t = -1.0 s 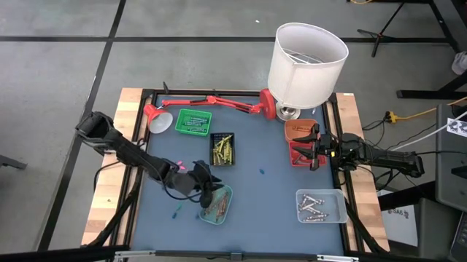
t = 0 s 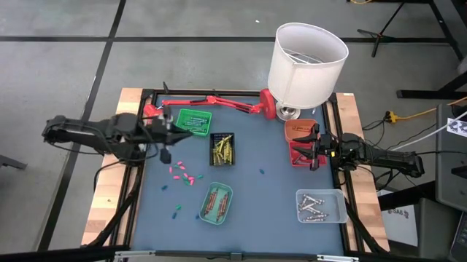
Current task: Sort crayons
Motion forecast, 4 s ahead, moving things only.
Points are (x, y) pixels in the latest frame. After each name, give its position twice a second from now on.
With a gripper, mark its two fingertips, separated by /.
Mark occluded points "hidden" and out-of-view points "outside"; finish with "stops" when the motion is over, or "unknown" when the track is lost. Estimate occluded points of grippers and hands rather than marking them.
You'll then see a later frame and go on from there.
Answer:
robot's left gripper: (195, 134)/(195, 134) (172, 133)/(172, 133) (177, 141)/(177, 141) (184, 147)/(184, 147) (184, 142)/(184, 142) stops

